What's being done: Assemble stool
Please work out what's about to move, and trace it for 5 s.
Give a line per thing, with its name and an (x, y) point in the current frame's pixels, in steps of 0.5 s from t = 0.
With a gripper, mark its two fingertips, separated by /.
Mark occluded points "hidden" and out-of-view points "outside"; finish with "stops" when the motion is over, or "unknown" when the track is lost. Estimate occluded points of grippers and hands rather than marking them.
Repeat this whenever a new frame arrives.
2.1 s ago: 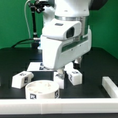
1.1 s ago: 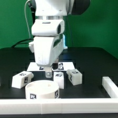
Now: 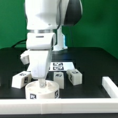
round white stool seat: (42, 90) (42, 90) (43, 90) (44, 90) (58, 93) (80, 93) (93, 93) (95, 93) stops
gripper: (43, 87)/(45, 79) (42, 89)/(44, 81) (43, 87)/(44, 83) (43, 87)/(44, 83) (59, 90)/(59, 86) (80, 91)/(80, 86) (97, 91)/(99, 87) (96, 93)/(99, 85) (93, 79)/(97, 72) (84, 75)/(89, 69) (76, 76)/(89, 71)

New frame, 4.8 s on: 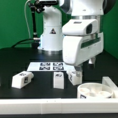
white stool leg: (75, 77) (75, 77) (75, 77) (75, 77) (75, 77) (75, 77) (75, 77) (76, 76) (79, 72) (81, 67) (84, 65)
gripper: (82, 76)/(90, 70) (72, 76)/(88, 72) (71, 76)/(90, 73) (70, 75)/(89, 72) (69, 74)/(87, 71) (69, 74)/(87, 72) (70, 78)/(87, 75) (70, 81)/(86, 78) (74, 80)/(83, 79) (77, 67)/(87, 65) (79, 70)/(89, 68)

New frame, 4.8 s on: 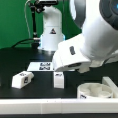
white stool leg: (82, 65) (87, 65) (91, 65) (97, 67) (103, 70) (109, 73) (111, 74) (110, 76) (109, 77) (109, 79) (108, 80)
gripper: (78, 68)/(88, 67) (83, 64)/(94, 62) (86, 68)/(97, 67) (89, 69)/(100, 67) (94, 66)/(107, 64) (102, 68)/(115, 66) (107, 69)/outside (104, 71)/(117, 69) (104, 73)/(117, 71) (104, 75)/(116, 73) (102, 77)/(115, 74)

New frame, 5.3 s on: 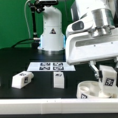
gripper: (102, 77)/(115, 75) (97, 78)/outside (96, 72)/outside (99, 72)/outside (97, 73)/outside (99, 73)/outside (99, 74)/(115, 66) (101, 75)/(109, 66) (110, 76)/(103, 68) (111, 77)/(101, 71) (108, 77)/(103, 72)

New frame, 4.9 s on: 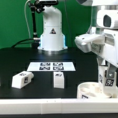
round white stool seat: (95, 93) (94, 89) (93, 86) (93, 82) (93, 80) (90, 88) (90, 88) (90, 88) (90, 88) (92, 88) (93, 89)
white stool leg: (107, 81) (106, 80) (104, 78) (103, 76) (102, 76) (103, 76) (103, 76) (100, 75) (98, 75) (99, 76) (102, 76)
gripper: (109, 77)/(103, 72) (107, 77)/(103, 72) (99, 79)/(104, 74) (101, 78)/(110, 75) (97, 78)/(109, 76) (93, 77)/(112, 75) (91, 77)/(113, 74) (89, 76)/(111, 74) (93, 76)/(105, 74) (94, 76)/(106, 75) (96, 76)/(108, 76)

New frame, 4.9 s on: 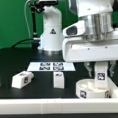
white stool leg: (101, 76) (103, 77) (105, 77) (106, 77) stops
gripper: (95, 76)/(107, 76) (97, 76)/(107, 77) (95, 75)/(109, 77) (95, 70)/(117, 70) (95, 70)/outside (95, 69)/(117, 65) (97, 69)/(114, 63) (101, 69)/(107, 63) (103, 69)/(100, 63) (111, 70)/(97, 64) (114, 73)/(98, 66)

